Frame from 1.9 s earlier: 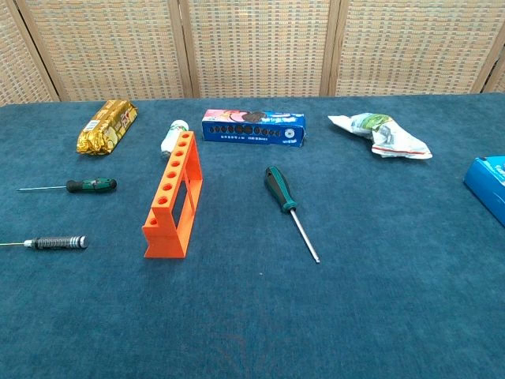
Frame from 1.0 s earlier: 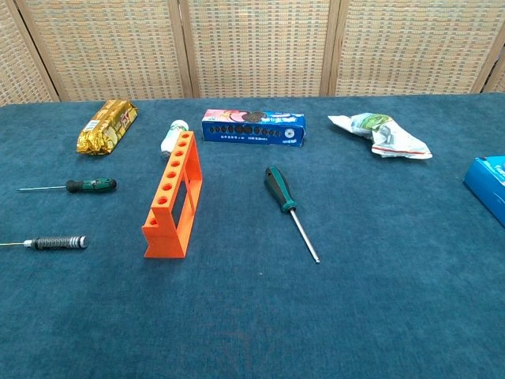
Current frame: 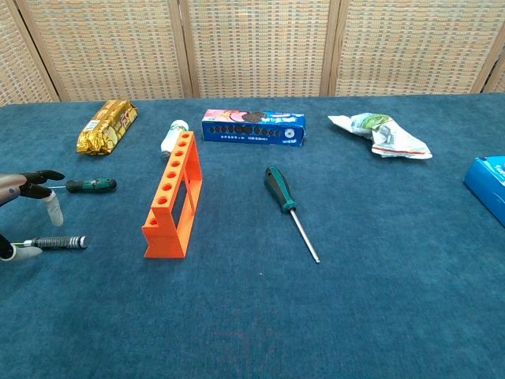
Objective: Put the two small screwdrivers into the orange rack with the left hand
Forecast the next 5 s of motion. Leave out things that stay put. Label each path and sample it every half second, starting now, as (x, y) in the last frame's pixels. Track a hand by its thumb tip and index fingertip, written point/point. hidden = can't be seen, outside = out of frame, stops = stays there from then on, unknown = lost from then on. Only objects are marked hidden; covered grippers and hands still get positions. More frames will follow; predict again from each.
small black and silver screwdriver: (46, 242) (46, 242) (46, 242) (46, 242) (44, 225) (46, 175) (76, 107) (129, 95) (154, 109) (153, 115) (153, 119)
left robot hand: (41, 250)/(59, 224) (57, 251)/(71, 228) (62, 251)/(72, 231) (67, 253)/(76, 238) (66, 232)/(72, 218) (65, 175)/(70, 158) (84, 85)/(90, 72) (133, 66)/(138, 57) (158, 80)/(163, 72) (157, 85)/(162, 77) (158, 89)/(162, 81)

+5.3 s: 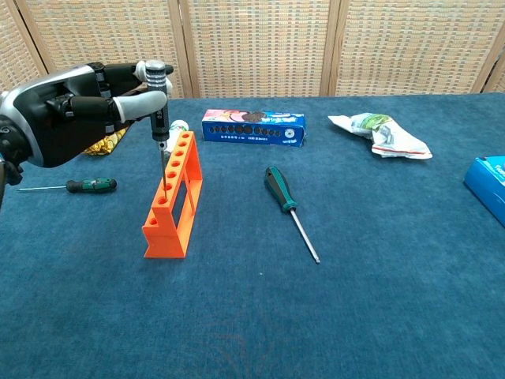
small black and silver screwdriver: (160, 126) (160, 158) (162, 179) (158, 185) stops
left robot hand: (166, 98)/(170, 90) (166, 134)/(170, 123) (168, 156)/(170, 139) (164, 164)/(176, 142) (146, 149)/(164, 107) (106, 102)/(127, 45) (71, 91)/(90, 41) (66, 149)/(76, 124) (80, 175)/(88, 159) (95, 188)/(103, 173) (99, 192)/(107, 178)

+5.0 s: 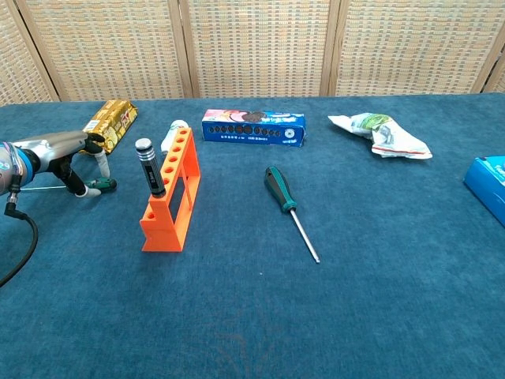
small green and black screwdriver: (73, 186) (73, 186) (73, 181) (78, 147) (87, 95) (120, 72) (154, 69) (161, 70) (157, 72) (166, 72) (169, 85)
left robot hand: (99, 192)/(107, 178) (100, 193)/(106, 180) (98, 185)/(104, 173) (96, 143)/(100, 127) (94, 81)/(99, 63) (120, 45)/(128, 34) (152, 37)/(160, 29) (160, 38)/(167, 30) (155, 40)/(163, 32) (165, 39)/(172, 32) (167, 54)/(174, 46)

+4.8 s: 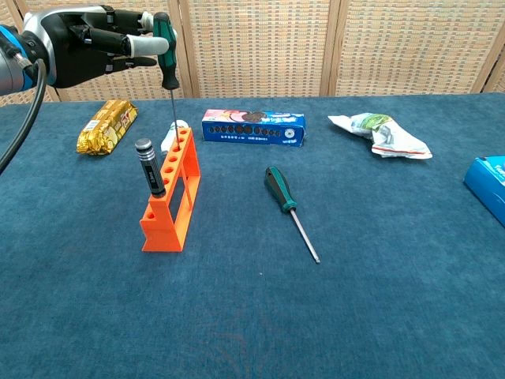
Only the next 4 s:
small green and black screwdriver: (170, 77) (168, 97) (171, 128) (174, 139) (175, 143) stops
left robot hand: (168, 45)/(174, 37) (166, 66)/(174, 58) (170, 100)/(175, 92) (172, 112)/(178, 104) (172, 117)/(179, 108) (172, 116)/(182, 107) (168, 111)/(179, 95) (159, 99)/(164, 63) outside

